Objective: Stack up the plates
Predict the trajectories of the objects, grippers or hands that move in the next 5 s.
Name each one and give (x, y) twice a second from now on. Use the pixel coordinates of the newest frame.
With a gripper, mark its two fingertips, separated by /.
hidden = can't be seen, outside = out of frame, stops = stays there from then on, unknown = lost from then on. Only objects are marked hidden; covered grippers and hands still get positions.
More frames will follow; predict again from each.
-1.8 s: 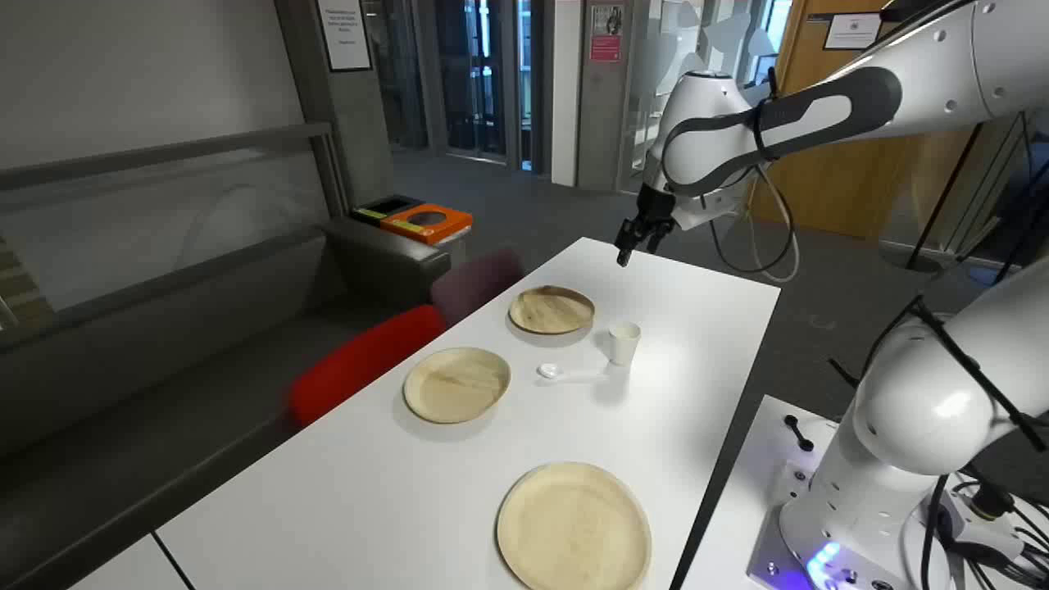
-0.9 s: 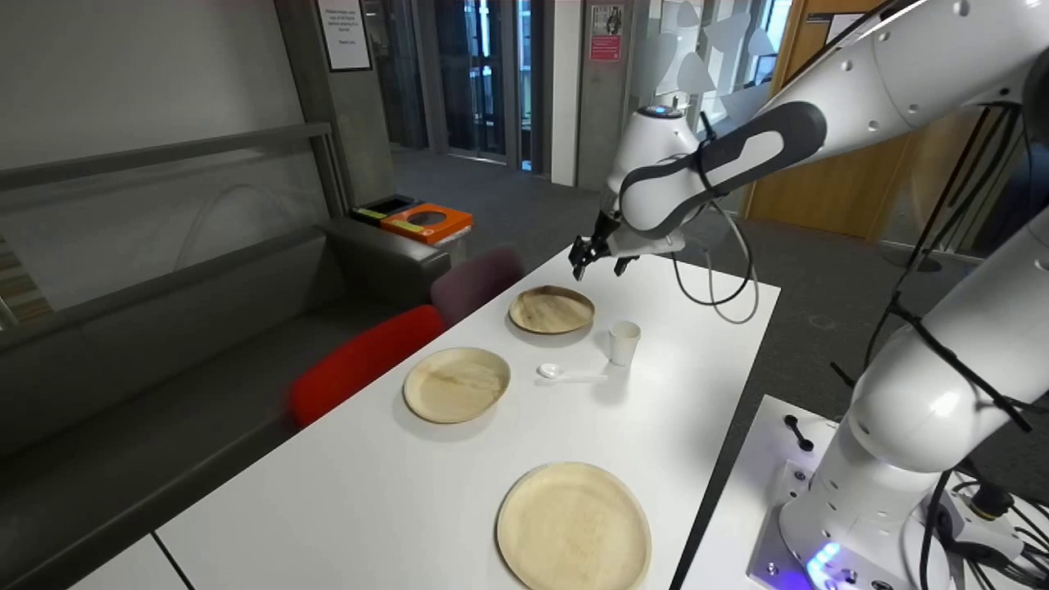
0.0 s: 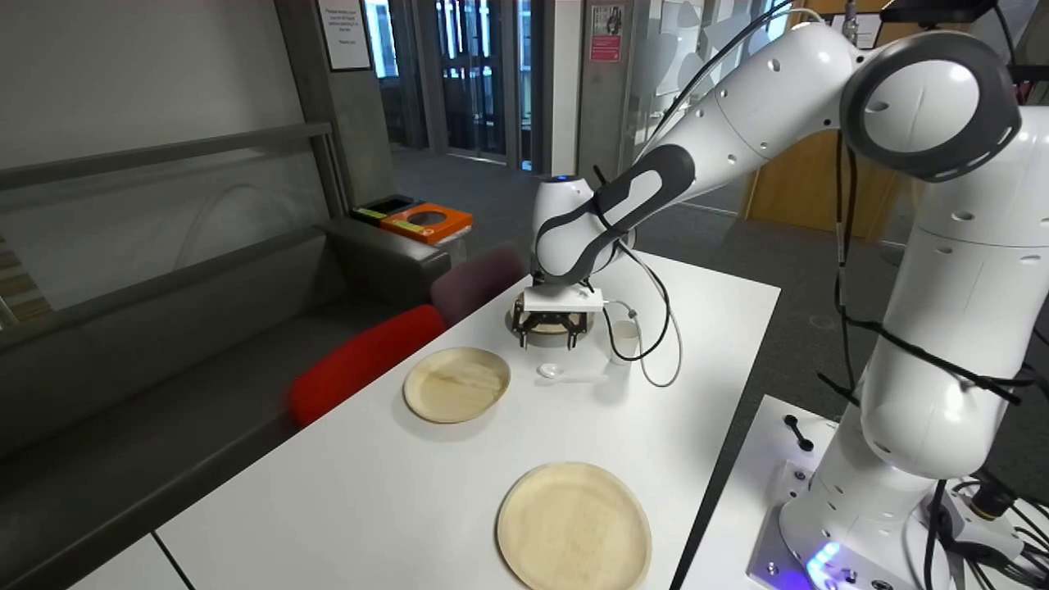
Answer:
deep wooden plate: (457, 385) (457, 385) (457, 385) (457, 385) (454, 382) (450, 379) (452, 398) (482, 415) (522, 438) (557, 480) (577, 501)
gripper: (568, 347)/(527, 347) (564, 353)/(523, 351) (539, 381)/(502, 373) (523, 383)/(488, 373) (510, 381)/(493, 376) (502, 377)/(498, 377) (501, 381)/(498, 381) (530, 381)/(527, 381) (549, 354)/(546, 354) (573, 401)/(569, 402) (591, 424)/(588, 426)

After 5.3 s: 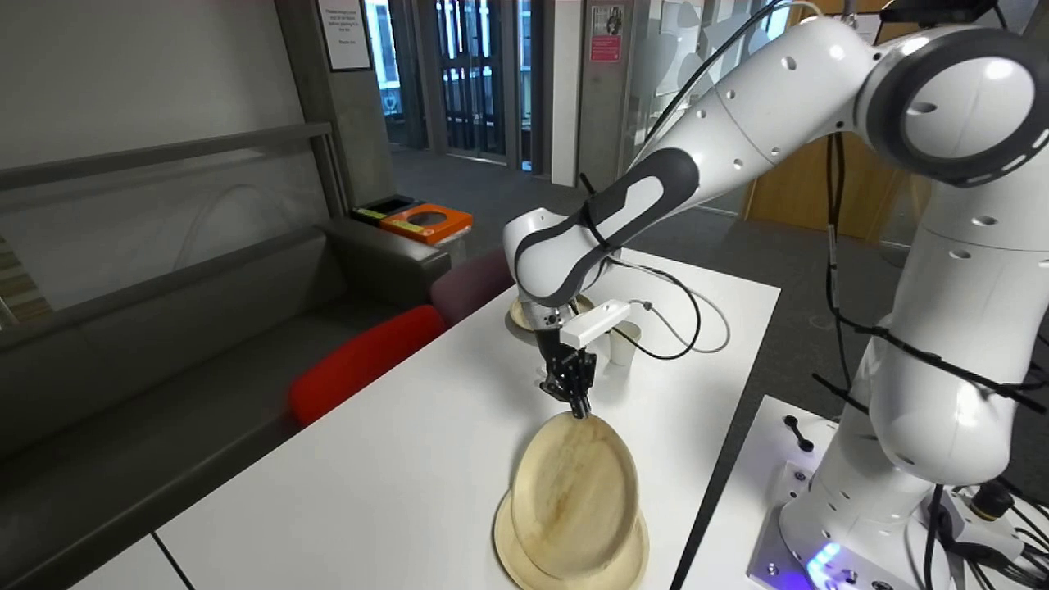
deep wooden plate: (575, 495) (555, 478) (542, 472) (525, 458) (521, 451) (534, 445) (546, 438) (553, 433) (542, 437) (530, 442) (514, 463)
flat pale wooden plate: (570, 529) (547, 515) (531, 502) (507, 484) (500, 477) (500, 478) (500, 479) (500, 480) (500, 480) (500, 481) (496, 492)
gripper: (585, 415)/(582, 417) (574, 411)/(572, 414) (563, 410)/(561, 413) (557, 403)/(555, 405) (555, 400)/(552, 402) (540, 386)/(537, 389) (553, 365)/(552, 367) (556, 366)/(555, 367) (548, 360)/(547, 361) (532, 373)/(531, 373) (524, 404)/(522, 405)

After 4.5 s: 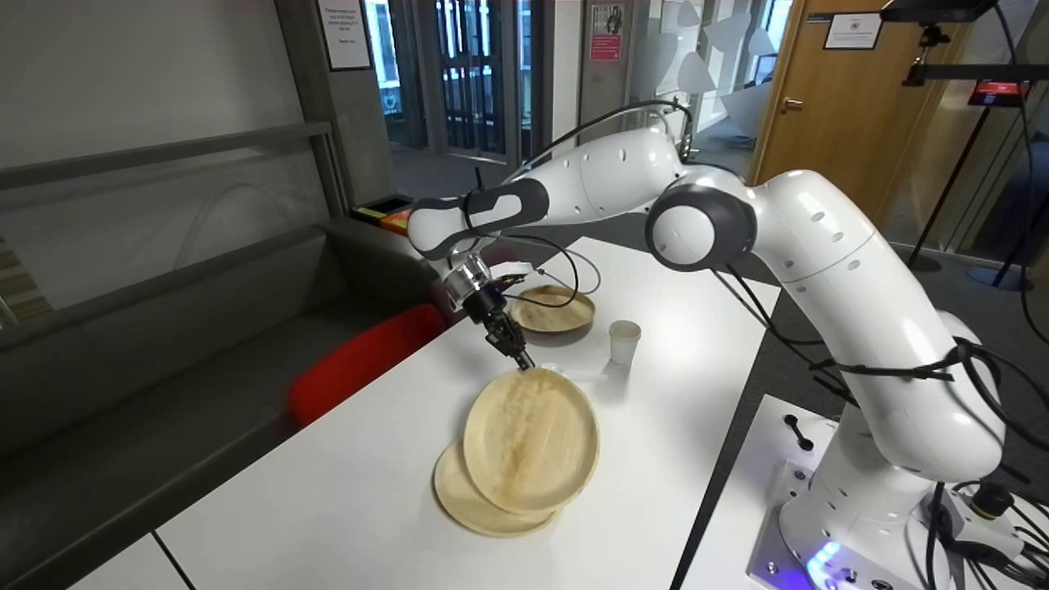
deep wooden plate: (531, 441) (515, 462) (500, 483) (493, 492) stops
flat pale wooden plate: (500, 480) (497, 491) (493, 502) stops
gripper: (533, 371)/(532, 371) (524, 403)/(523, 404) (522, 410)/(515, 415) (521, 394)/(500, 407) (513, 347)/(485, 364) (505, 318)/(473, 335) (507, 337)/(480, 365) (505, 337)/(478, 365) (489, 358)/(468, 386) (469, 365)/(452, 393) (459, 366)/(445, 395)

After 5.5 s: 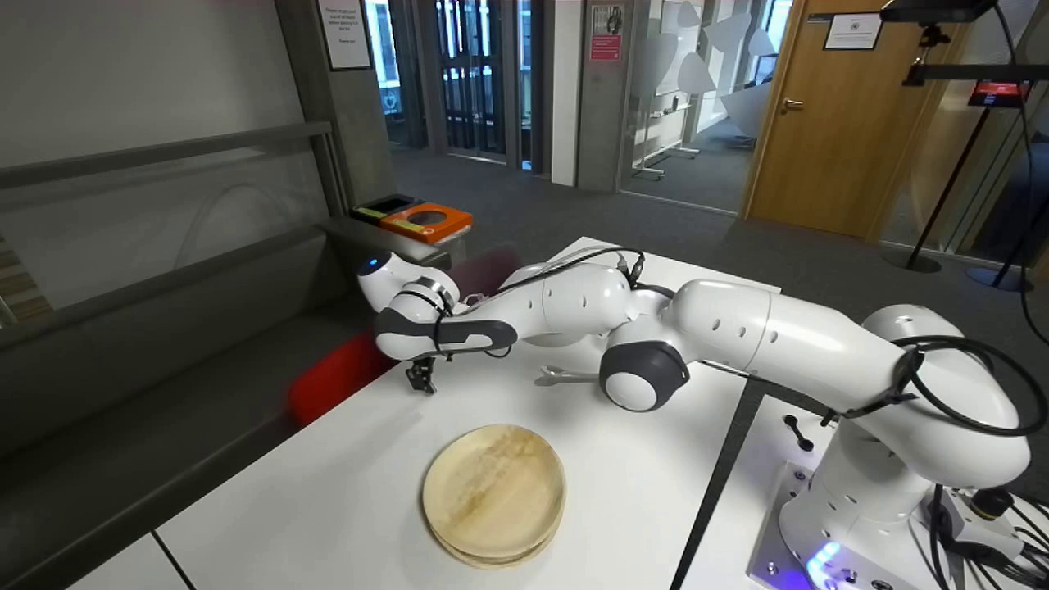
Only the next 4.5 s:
gripper: (449, 361)/(435, 391) (443, 352)/(424, 381) (440, 354)/(422, 384) (383, 367)/(368, 401) (344, 391)/(340, 427) (321, 408)/(326, 444) (319, 419)/(326, 453) (320, 421)/(328, 455) (315, 474)/(330, 509) (293, 515)/(318, 551)

